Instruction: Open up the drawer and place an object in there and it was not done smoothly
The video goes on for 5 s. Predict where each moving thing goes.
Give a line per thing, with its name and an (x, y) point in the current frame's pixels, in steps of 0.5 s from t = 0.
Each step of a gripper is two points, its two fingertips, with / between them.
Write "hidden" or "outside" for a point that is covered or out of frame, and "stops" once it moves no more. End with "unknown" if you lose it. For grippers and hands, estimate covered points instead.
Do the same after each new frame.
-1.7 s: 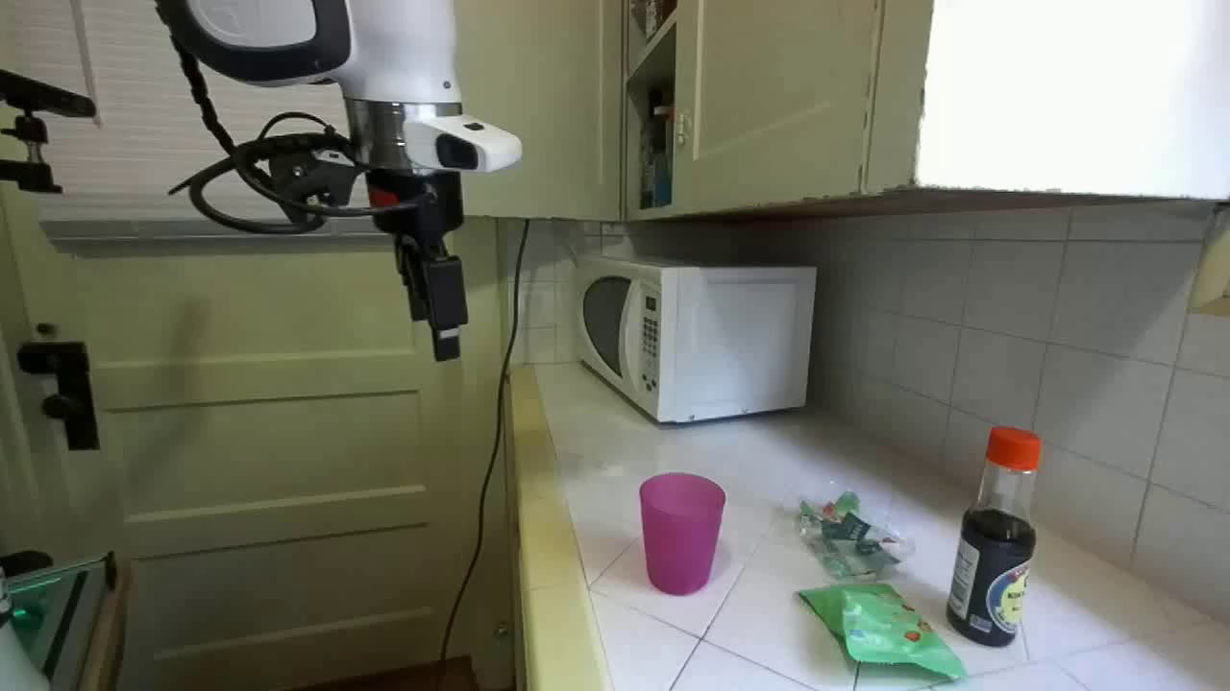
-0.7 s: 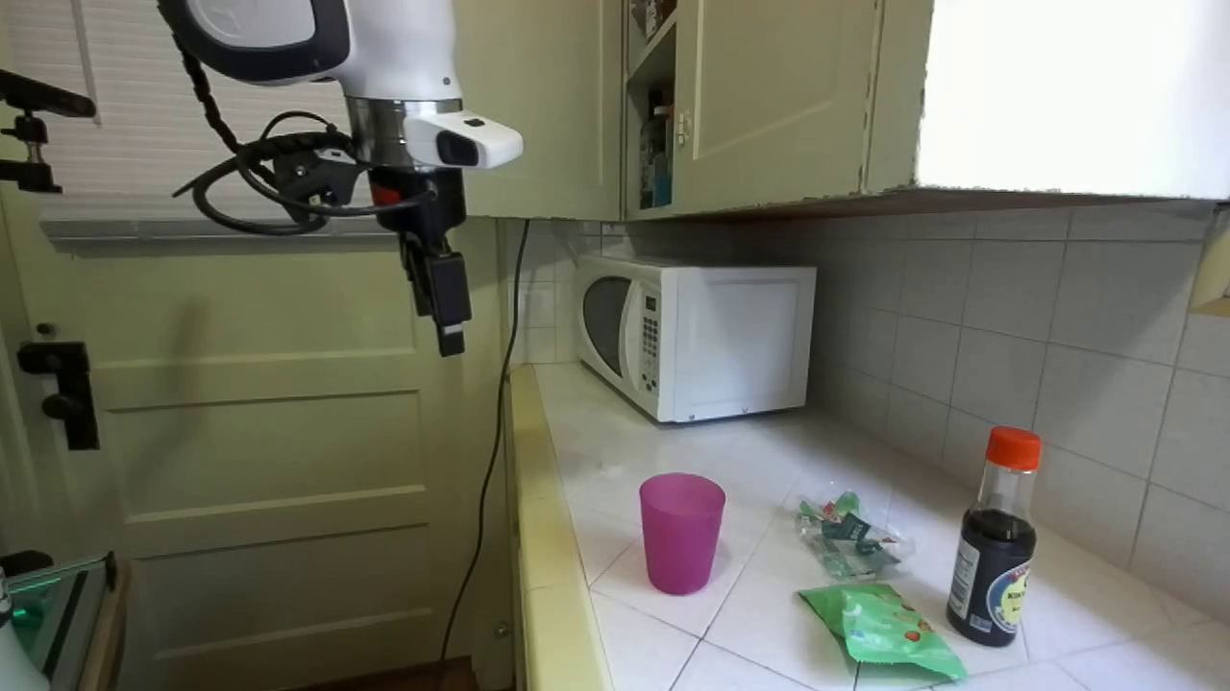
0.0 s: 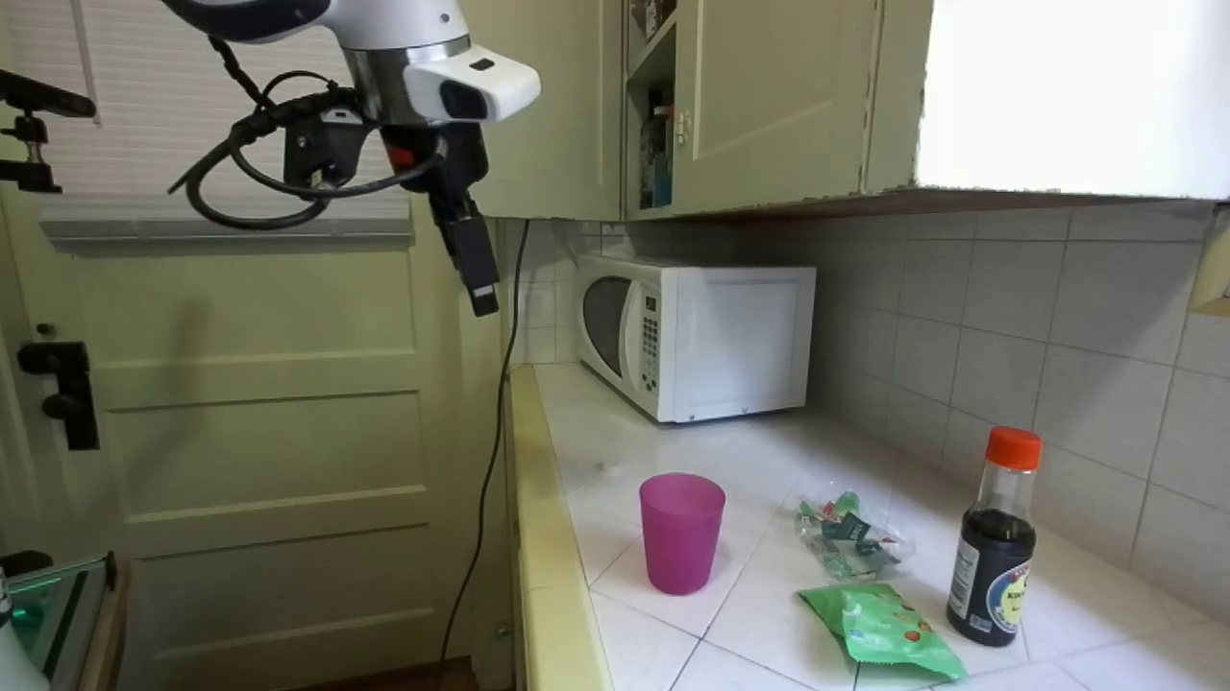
gripper: (487, 314)/(465, 272) (534, 228)/(513, 180) outside outside outside outside outside outside outside outside outside

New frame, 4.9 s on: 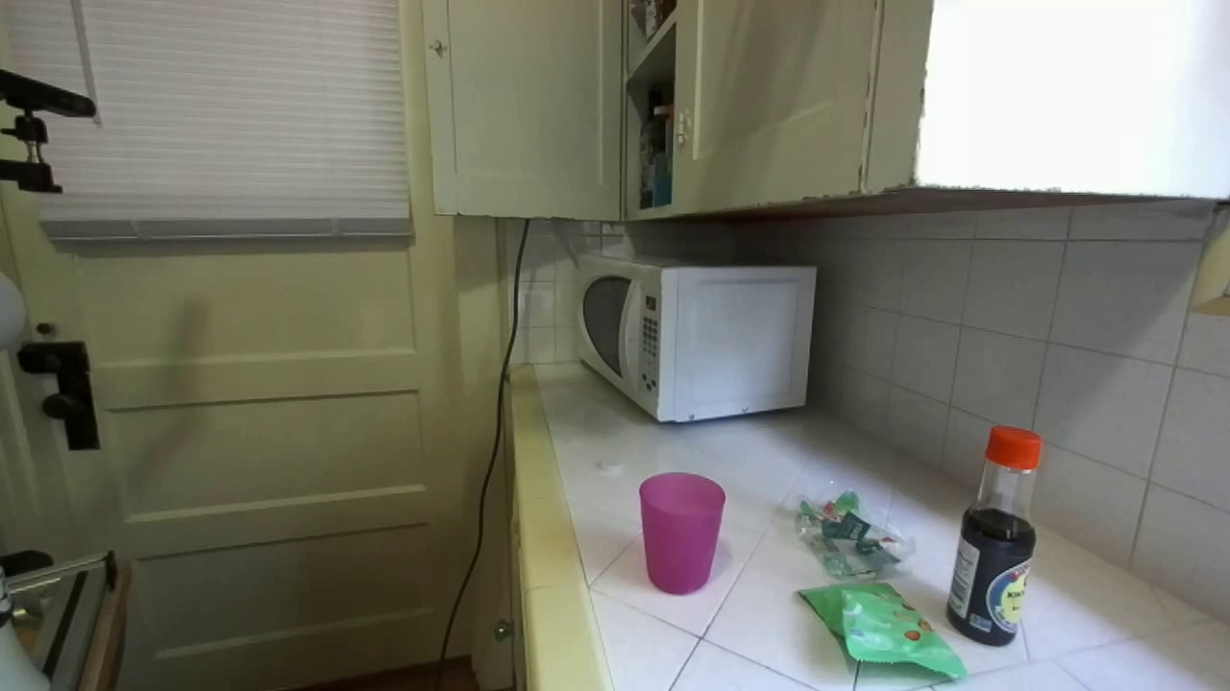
pale wooden cabinet door: (778, 100) (778, 100) (770, 99) (746, 98) (686, 98) (680, 98) stops

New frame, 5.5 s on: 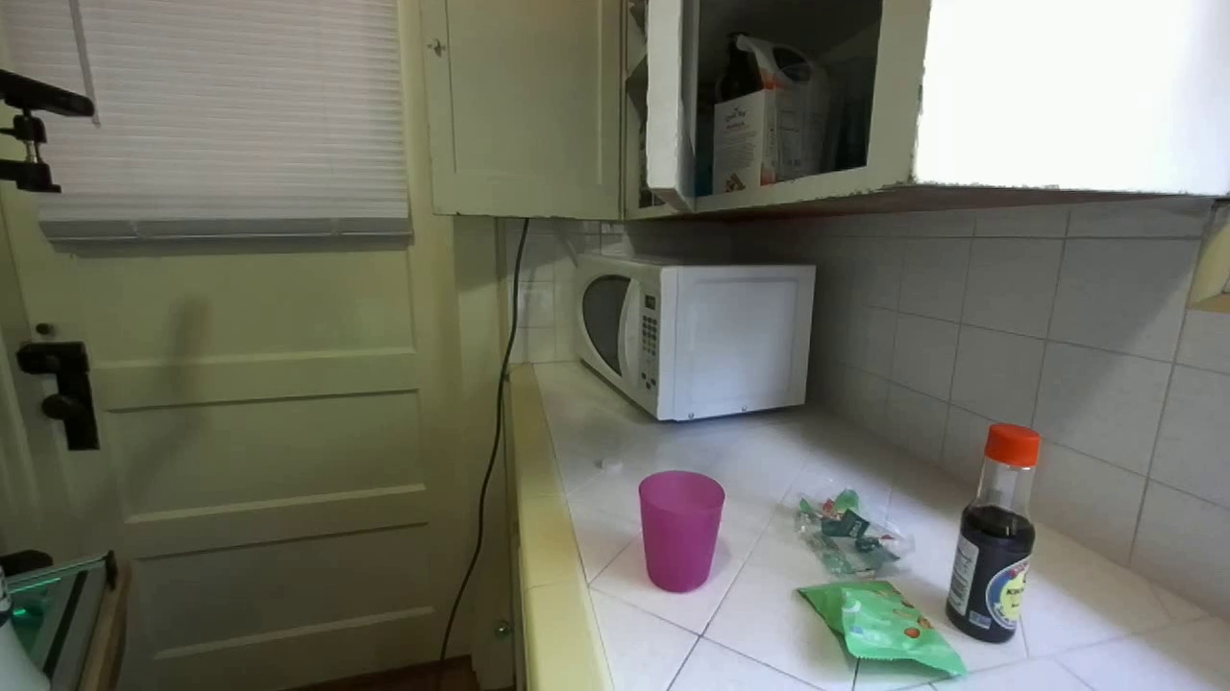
pale wooden cabinet door: (671, 100) (660, 100) (617, 100) (579, 101) (561, 102) (551, 103) (541, 104) (537, 105) (542, 106) stops

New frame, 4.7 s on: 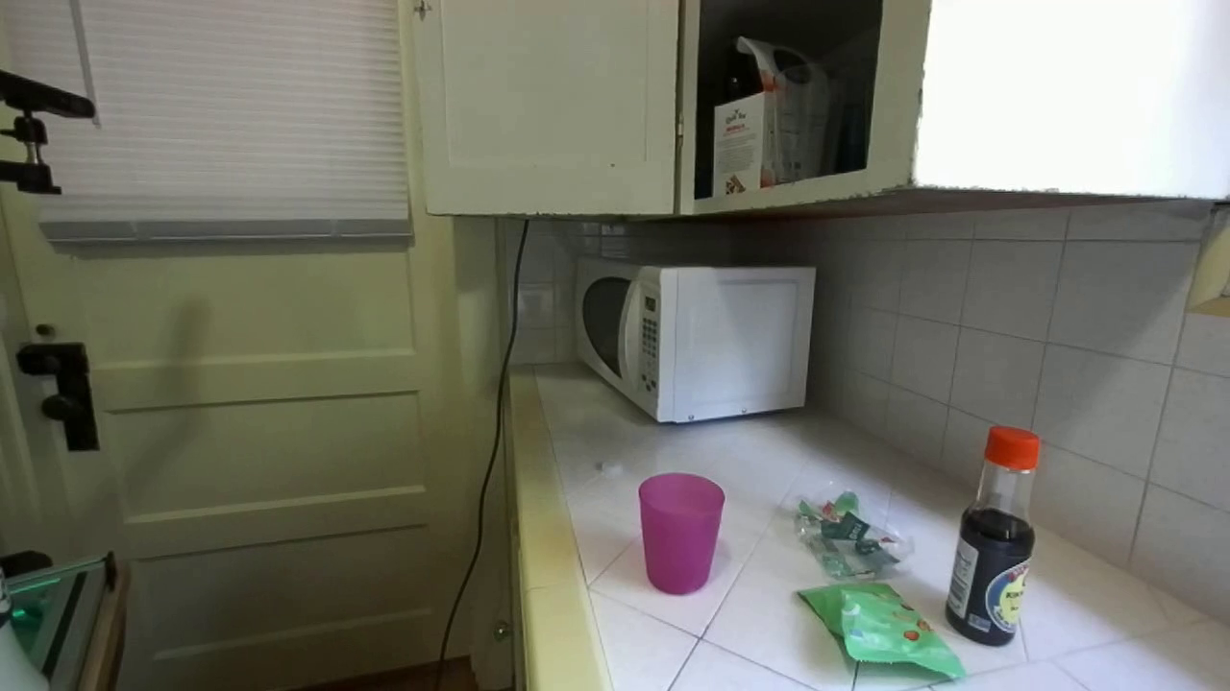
gripper: outside outside outside/(558, 34) (647, 9)/(561, 61) (629, 256)/(556, 278) (558, 430)/(494, 414) (614, 446)/(556, 430) (650, 425)/(589, 416) (669, 432)/(607, 425) (663, 471)/(604, 455) (665, 499)/(622, 482)

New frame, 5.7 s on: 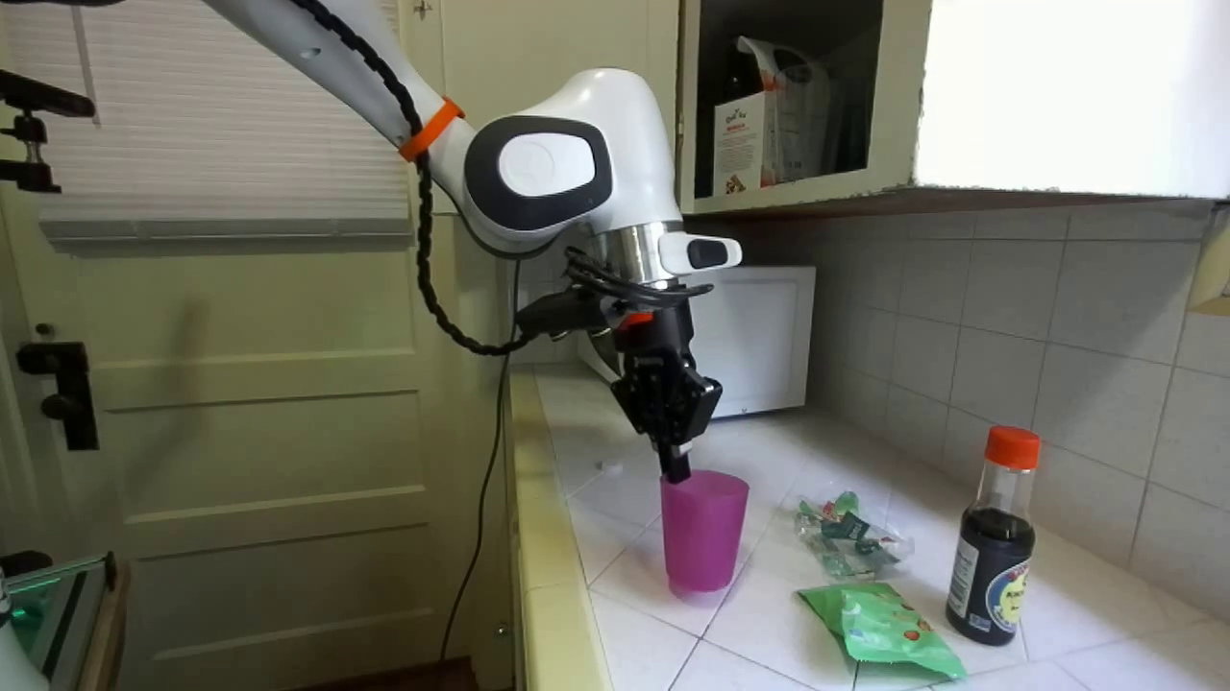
pink plastic cup: (703, 530) (723, 470) (705, 292) (698, 157) (677, 114) (700, 114) (737, 82) (741, 88) (760, 101) (770, 107) (786, 129)
gripper: (680, 480)/(677, 479) (692, 436)/(689, 436) (663, 264)/(660, 266) (647, 141)/(643, 143) (637, 93)/(633, 94) (652, 105)/(648, 106) (699, 50)/(695, 53) (694, 58)/(691, 59) (726, 80)/(723, 81) (733, 88)/(730, 89) (750, 114)/(747, 116)

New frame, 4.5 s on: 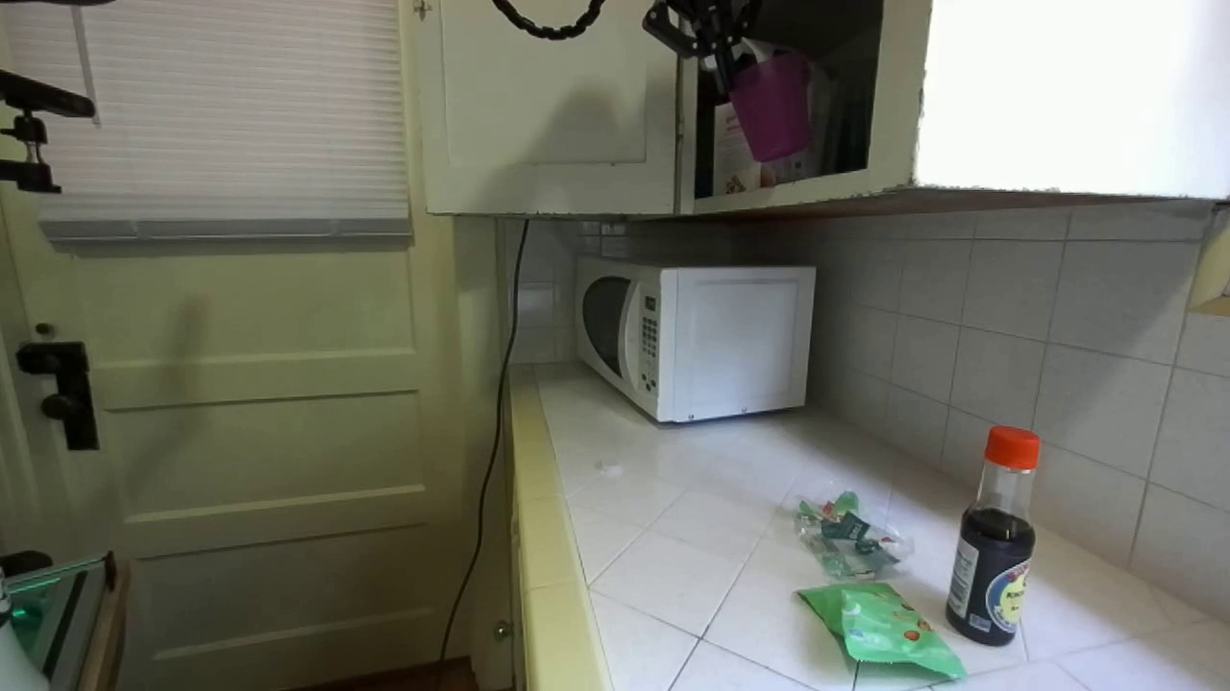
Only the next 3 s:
pink plastic cup: (771, 108) (787, 129) (803, 140) stops
gripper: (734, 90)/(731, 91) (751, 115)/(748, 117) (775, 108)/(741, 123) (802, 78)/(727, 116) (837, 13)/(751, 78) outside/(682, 59) (595, 32)/(509, 80)

